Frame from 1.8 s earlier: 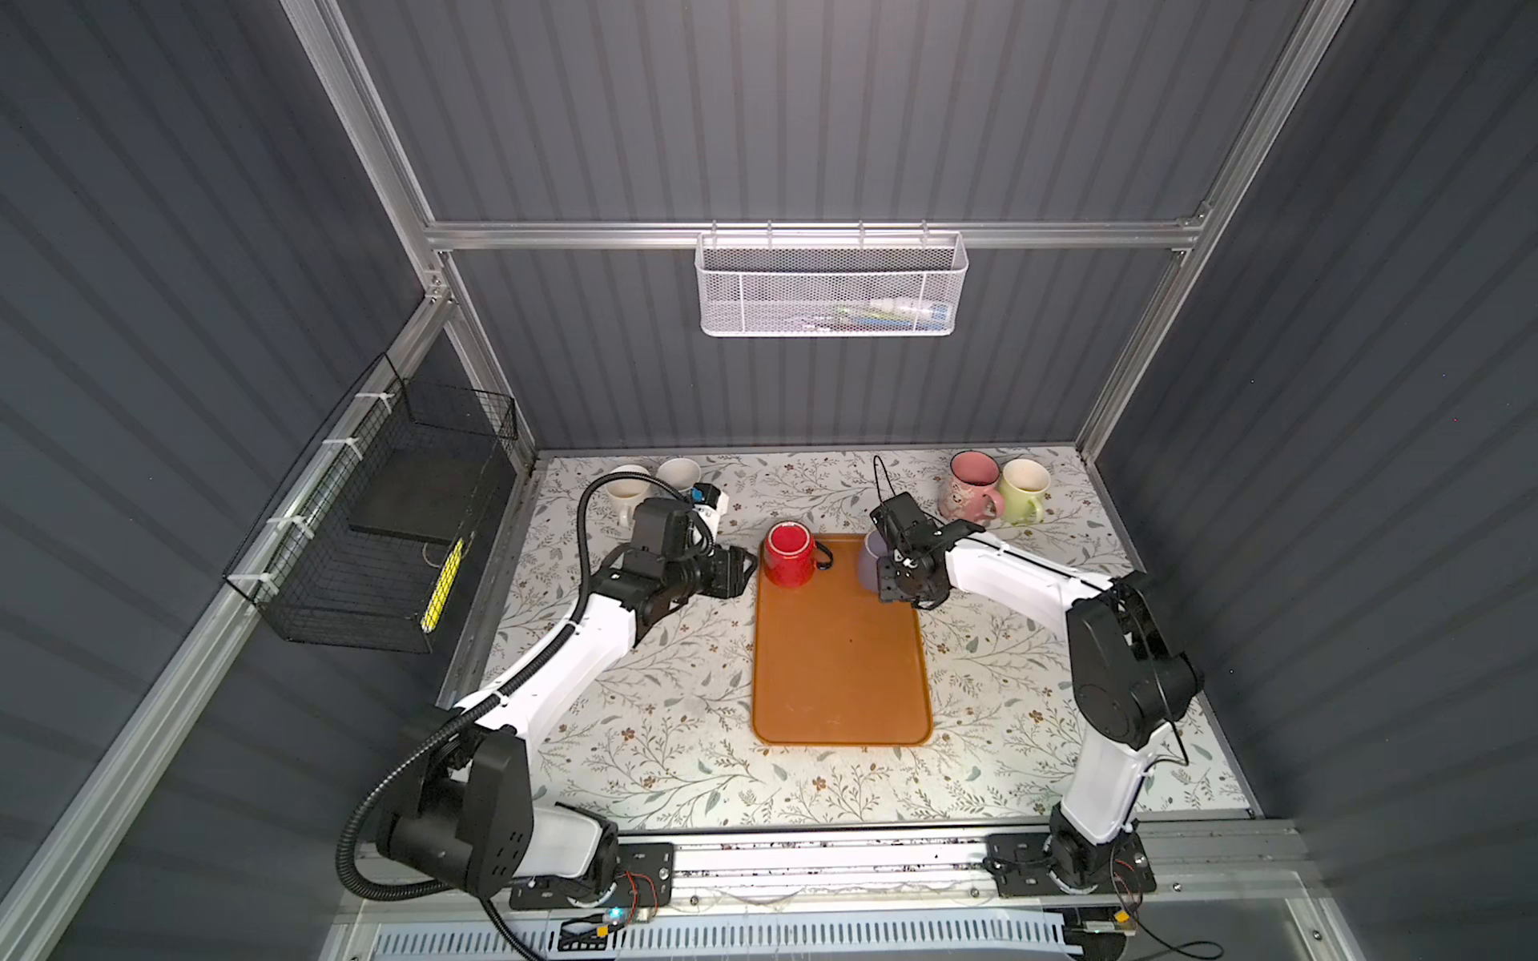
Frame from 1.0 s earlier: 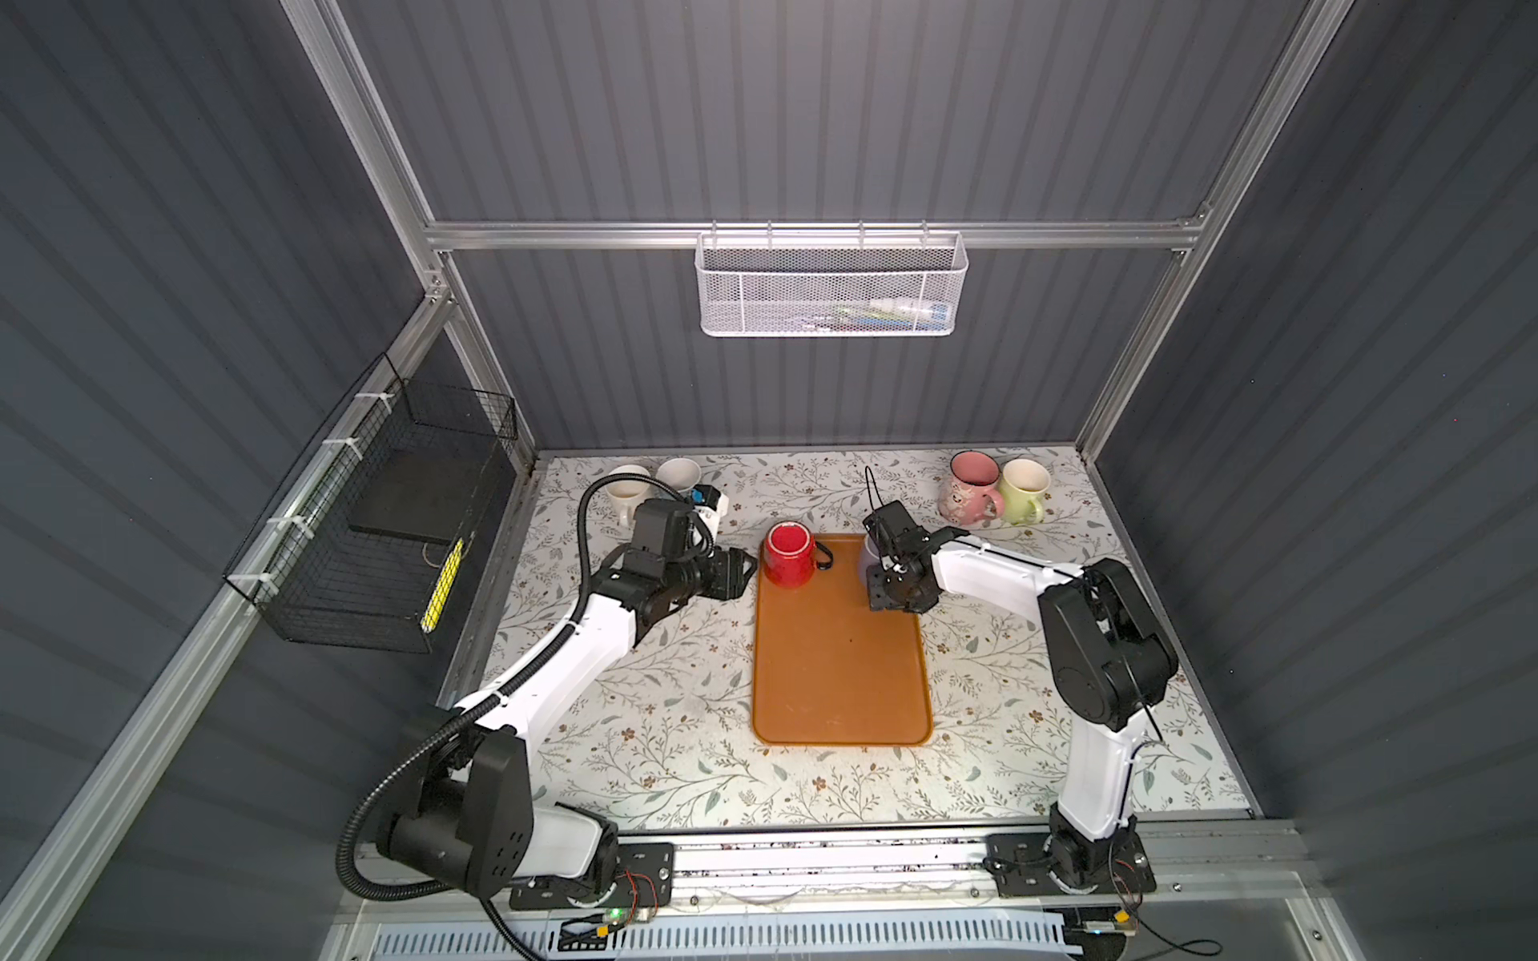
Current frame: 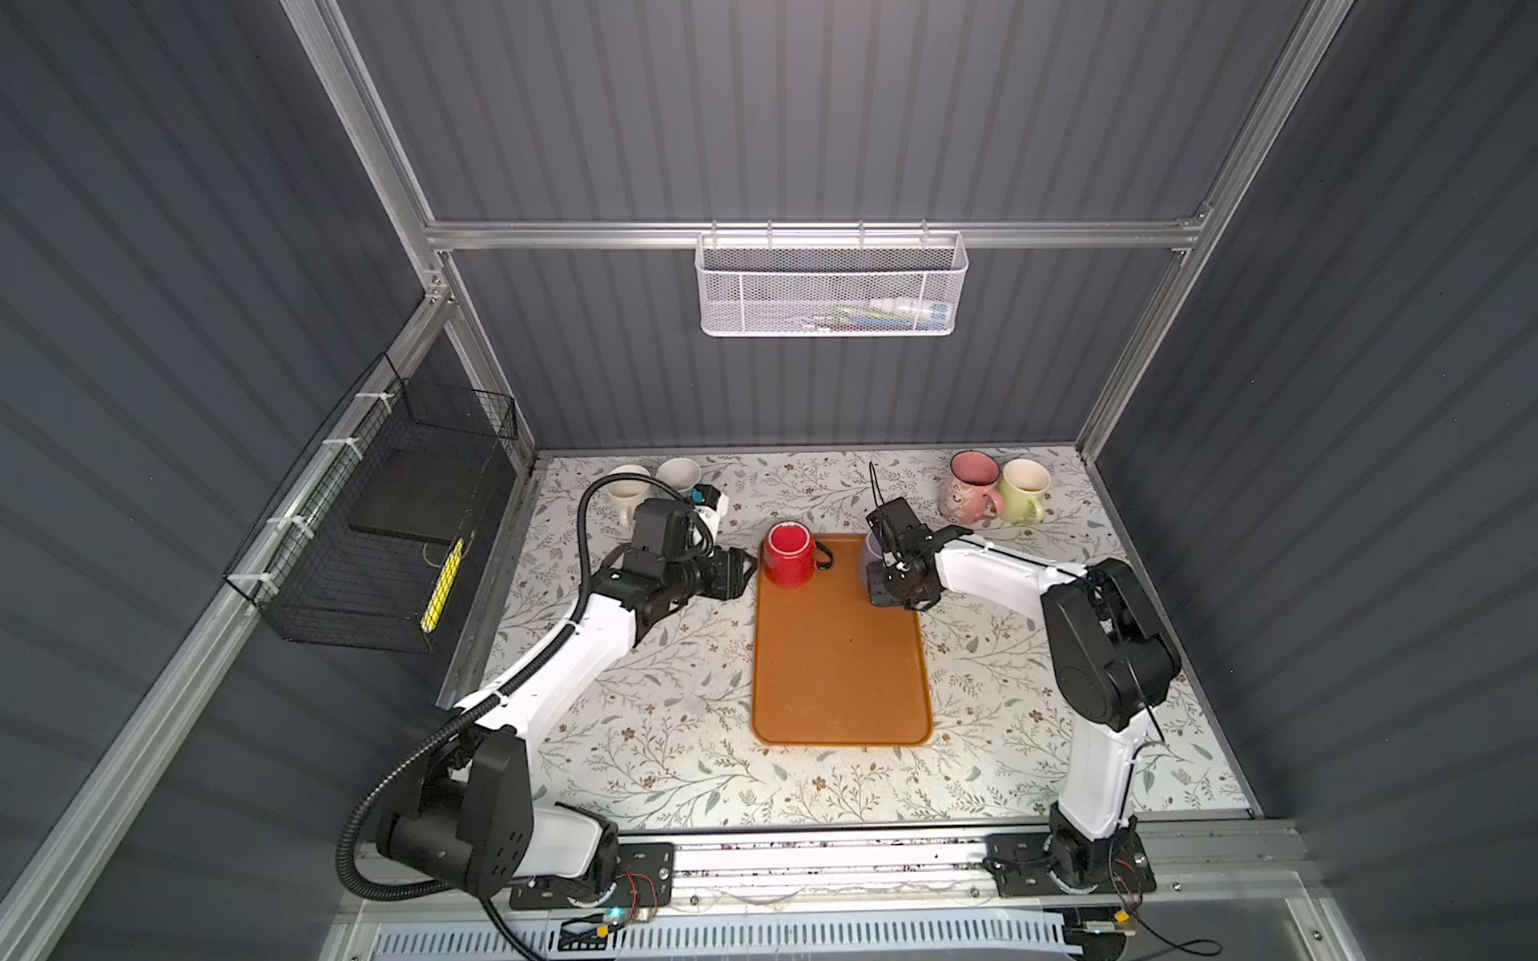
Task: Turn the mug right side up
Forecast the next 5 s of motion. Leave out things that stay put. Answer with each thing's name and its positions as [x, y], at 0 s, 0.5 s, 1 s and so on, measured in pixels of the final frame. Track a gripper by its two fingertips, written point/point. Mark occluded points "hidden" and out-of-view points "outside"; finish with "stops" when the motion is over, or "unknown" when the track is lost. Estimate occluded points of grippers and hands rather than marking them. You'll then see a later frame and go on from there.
lavender mug: [884, 557] [889, 553] [896, 543] [896, 532] [884, 512] [875, 505] [870, 505] [868, 505] [860, 504] stops
robot's left gripper: [724, 558]/[754, 563] [726, 558]/[755, 562] [732, 560]/[760, 564] [754, 551]/[779, 556] [782, 541]/[801, 546] [798, 527]/[813, 532] [841, 518]/[852, 524] [848, 504]/[859, 511] [851, 501]/[860, 507] stops
robot's right gripper: [884, 592]/[891, 592] [892, 591]/[898, 591] [900, 575]/[907, 575] [899, 568]/[905, 568] [883, 550]/[888, 550] [872, 543]/[876, 543] [867, 543]/[871, 543] [866, 544]/[868, 544] [856, 547]/[858, 546] [853, 544]/[855, 544] [849, 536]/[851, 536]

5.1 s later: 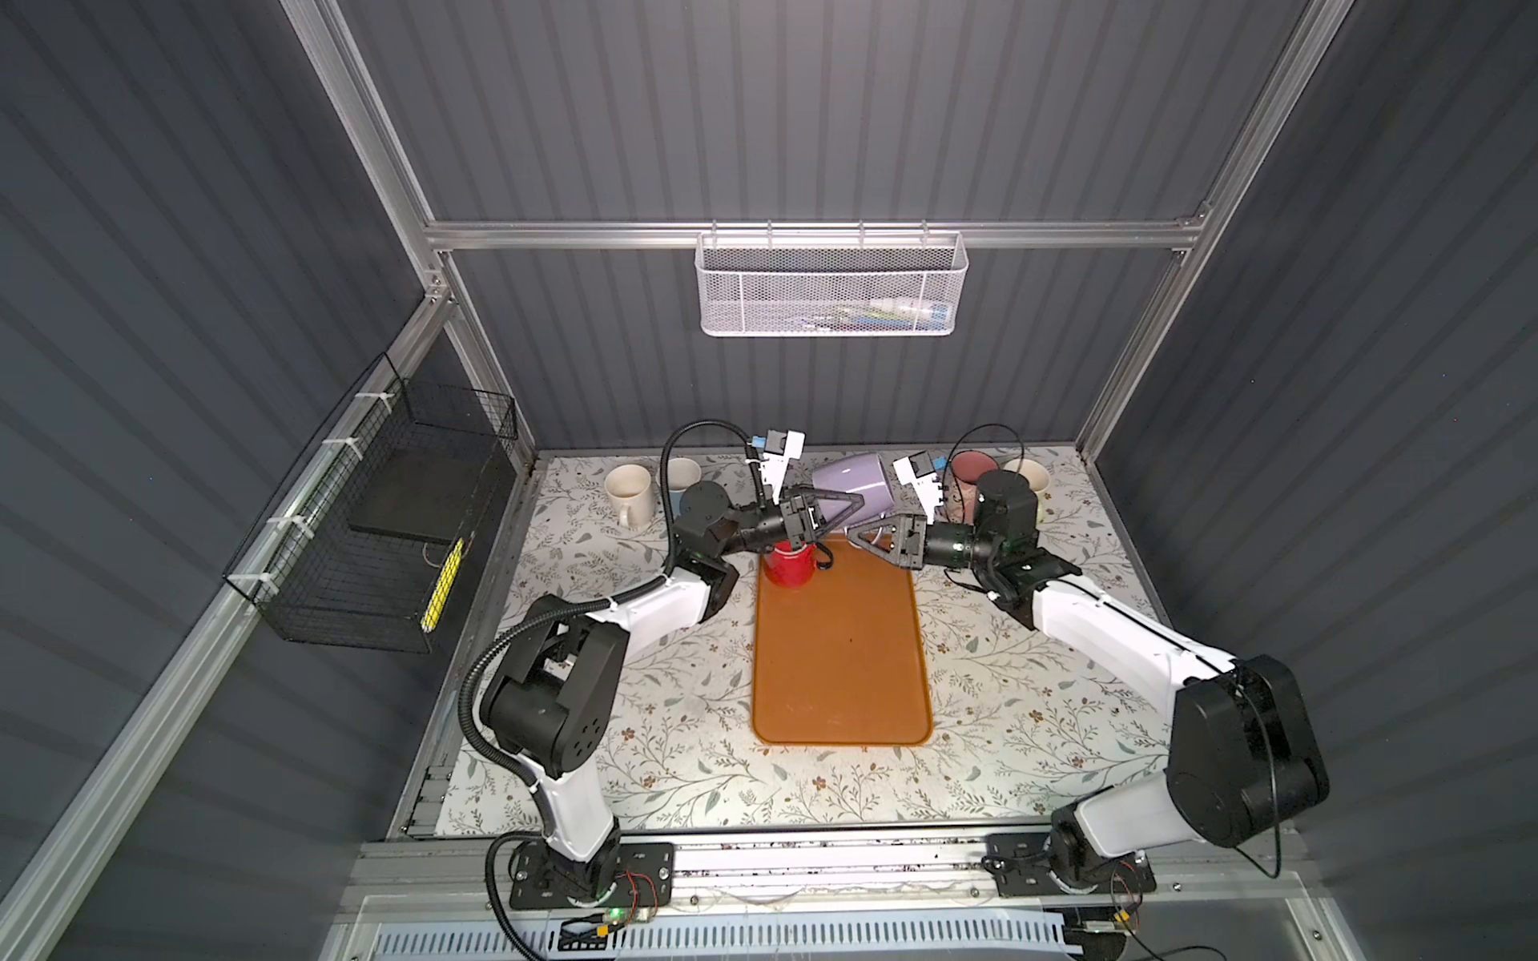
lavender mug: [853, 495] [853, 493] [853, 493] [853, 497] [853, 510] [838, 513] [809, 504] [770, 486] [740, 483] stops
robot's left gripper: [862, 497]/[864, 499] [862, 496]/[863, 499] [862, 497]/[863, 499] [864, 496]/[865, 497] [864, 507]/[865, 508] [853, 514]/[855, 515] [829, 499]/[832, 500] [784, 483]/[788, 484] [751, 479]/[755, 480] stops

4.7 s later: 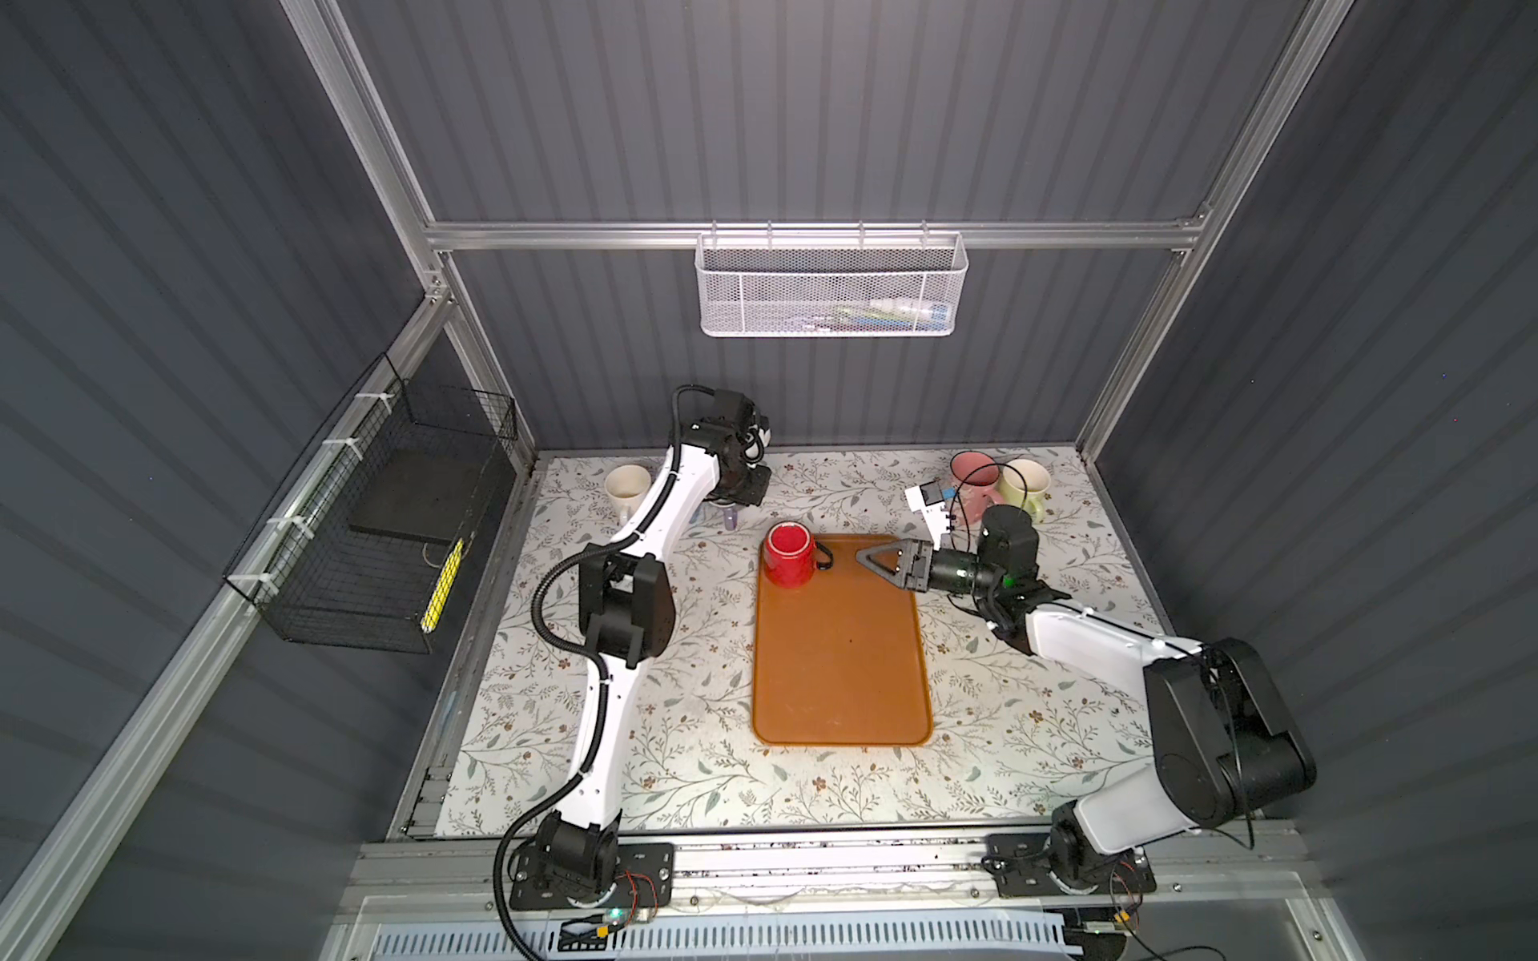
robot's left gripper: [750, 494]/[753, 495] [753, 493]/[757, 494] [749, 498]/[752, 500] [747, 504]/[750, 505] [745, 504]/[749, 505] [743, 495]/[753, 498] [743, 488]/[756, 491] [743, 477]/[757, 479] [743, 482]/[757, 483] [736, 479]/[753, 480] [730, 466]/[756, 468]

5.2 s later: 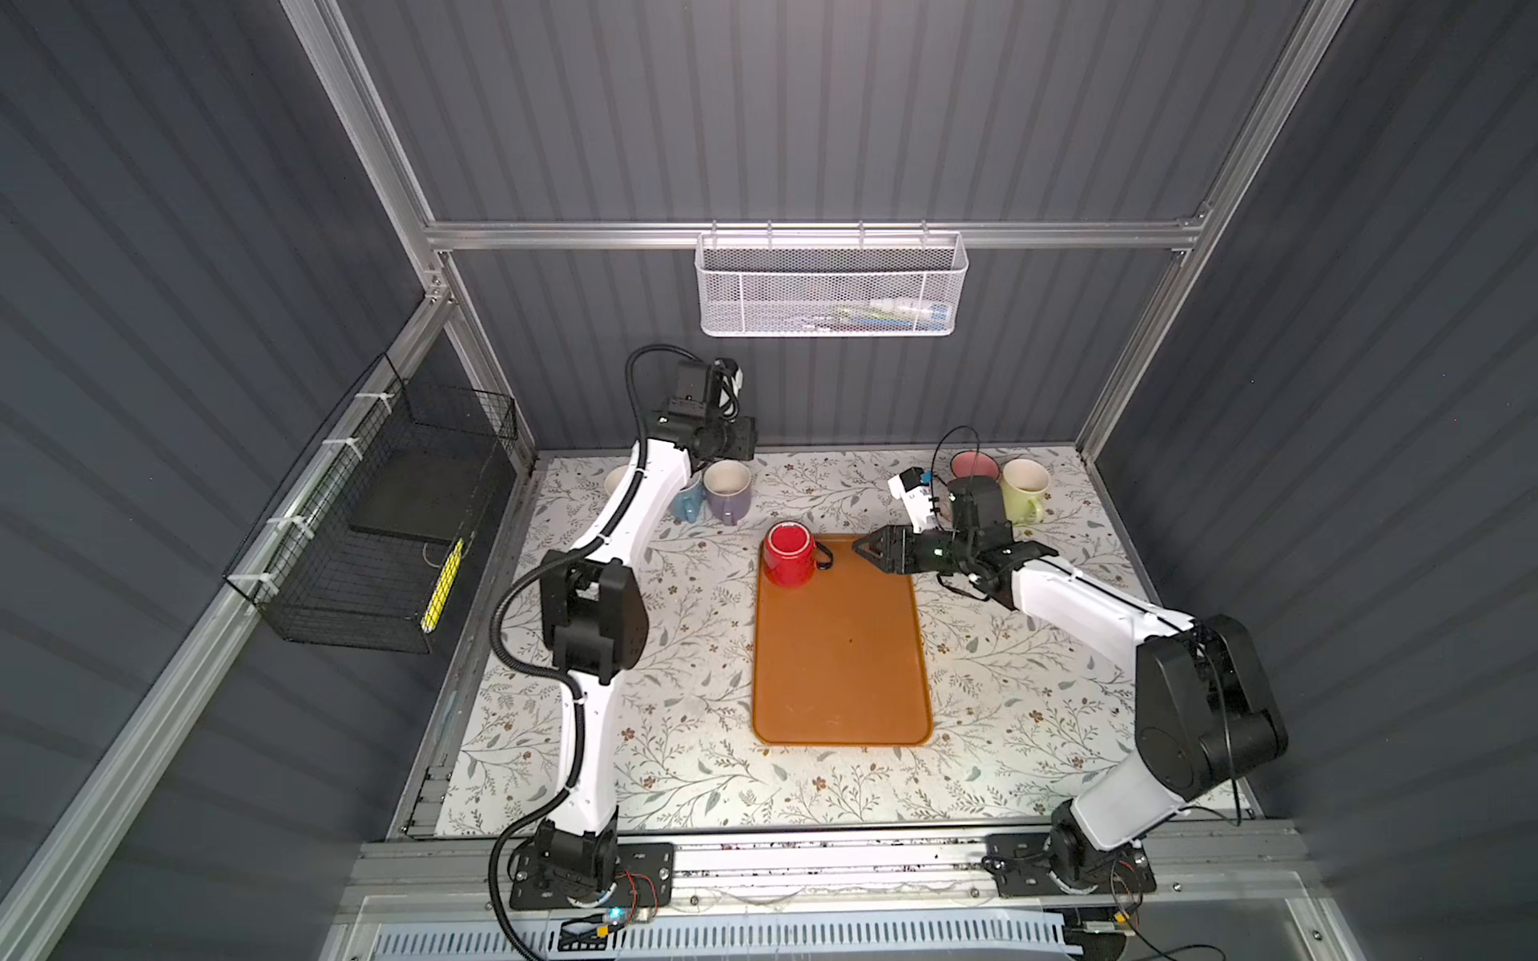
robot's left gripper: [725, 434]/[755, 437] [729, 476]/[760, 484] [725, 556]/[750, 561] [735, 568]/[757, 571] [750, 576]/[769, 578] [758, 567]/[776, 568] [757, 570]/[777, 570] [783, 583]/[811, 583] stops
robot's right gripper: [854, 547]/[869, 546] [855, 533]/[873, 532] [837, 529]/[854, 527] [826, 542]/[843, 539] [826, 573]/[843, 569] [804, 585]/[822, 583] [819, 586]/[837, 585] [849, 573]/[869, 573] [860, 582]/[881, 582] [865, 584]/[888, 585] [875, 580]/[899, 581]

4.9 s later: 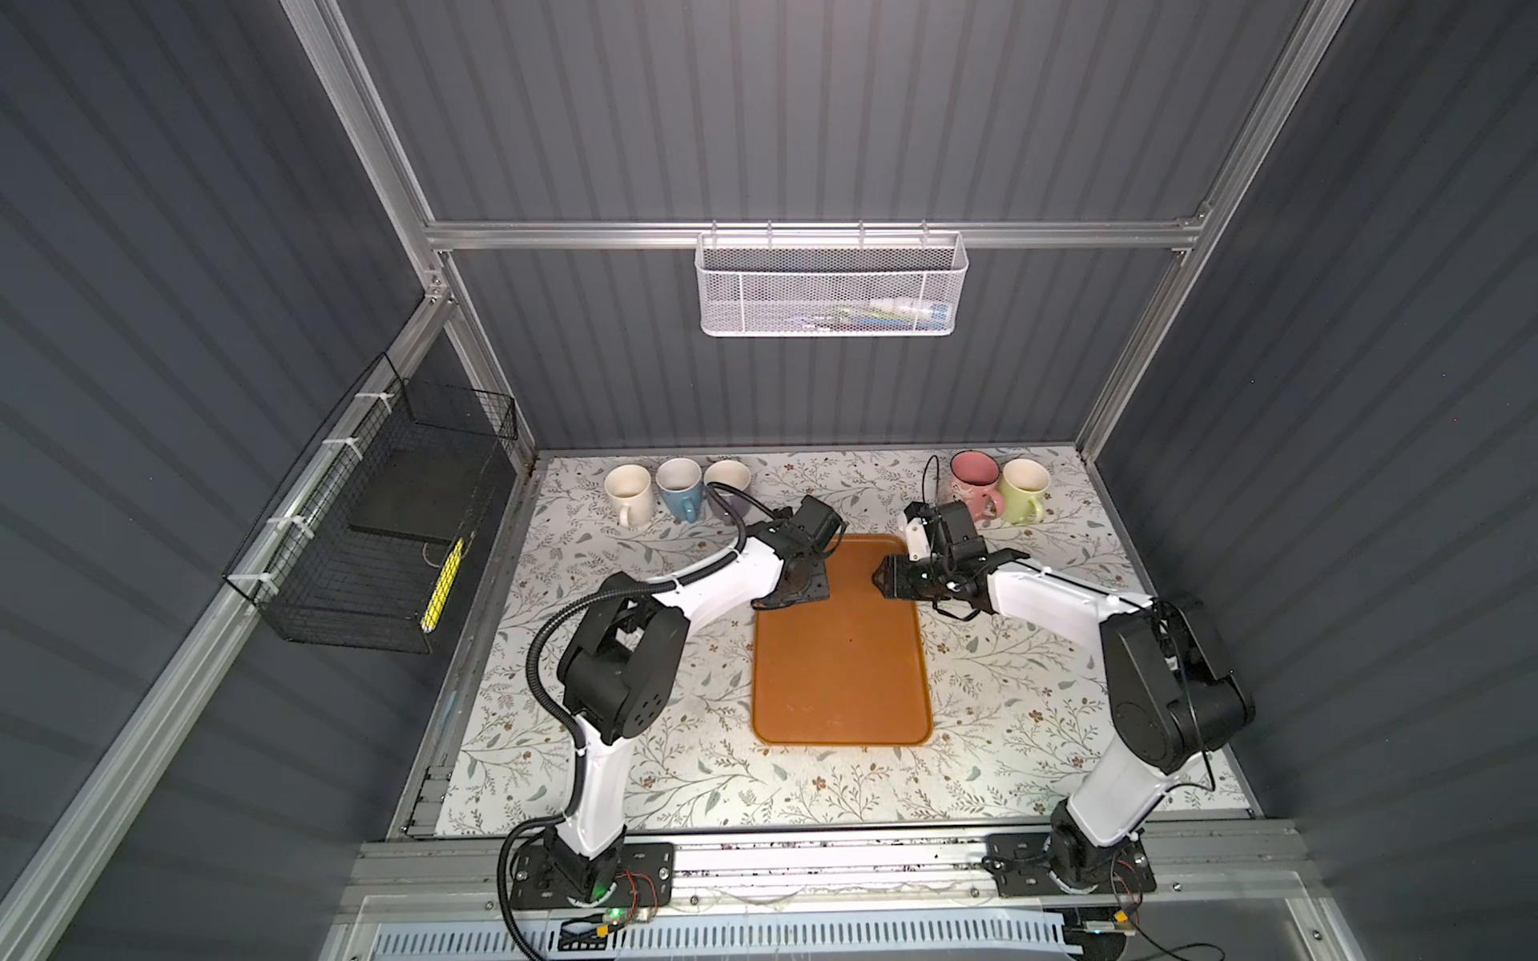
red mug: hidden hidden hidden hidden hidden hidden hidden [805, 545] [806, 534] [807, 516] [814, 506]
robot's left gripper: [785, 592]/[816, 587] [782, 593]/[813, 589] [785, 598]/[814, 592] [790, 596]/[811, 592] [793, 594]/[802, 592] [791, 594]/[797, 593] [794, 602]/[801, 601] [802, 592]/[808, 592] [799, 570]/[805, 569] [816, 560]/[821, 559] [817, 543]/[820, 542]

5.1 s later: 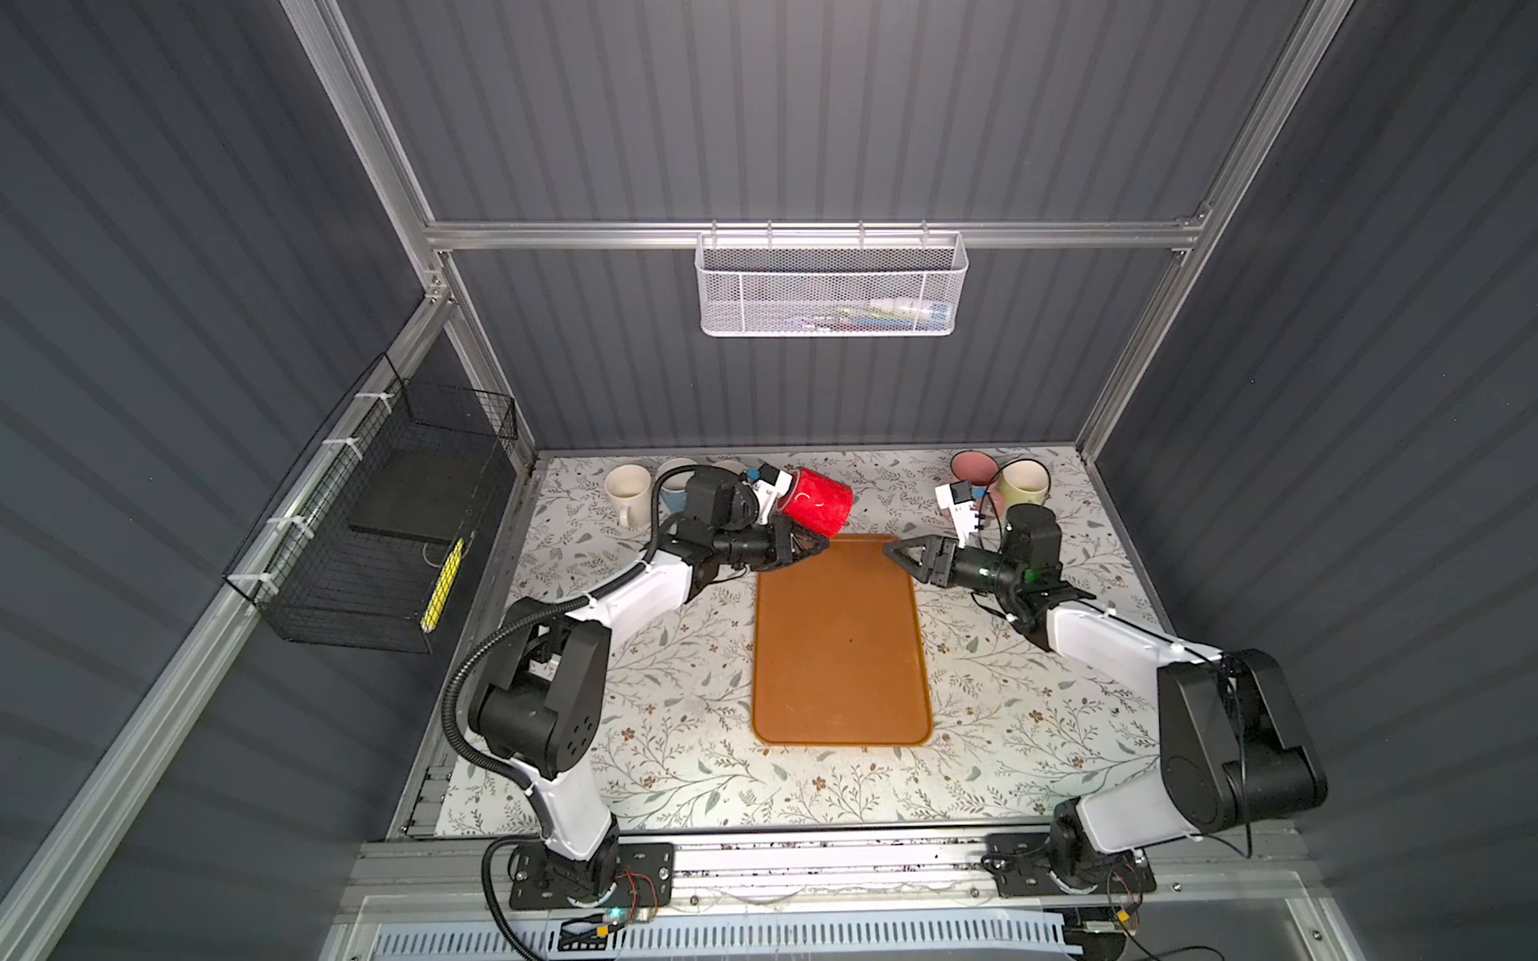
red mug: [817, 505] [822, 502] [842, 502] [852, 496] [860, 497] [860, 499] [860, 506] [874, 521] [887, 549] [908, 557] [954, 569]
robot's left gripper: [822, 542]/[826, 541] [831, 542]/[834, 541] [851, 545]/[854, 543] [866, 538]/[868, 536] [871, 540]/[873, 538] [870, 540]/[875, 535] [863, 549]/[873, 541] [847, 551]/[861, 544] [821, 558]/[843, 553] [787, 548]/[816, 549] [774, 547]/[805, 552]
robot's right gripper: [885, 550]/[894, 550] [858, 539]/[863, 535] [847, 524]/[852, 519] [840, 514]/[844, 509] [840, 507]/[841, 505] [840, 505]/[841, 504] [844, 510]/[845, 510] [856, 515]/[857, 516] [869, 544]/[870, 545] [888, 556]/[891, 556] [942, 570]/[946, 570]

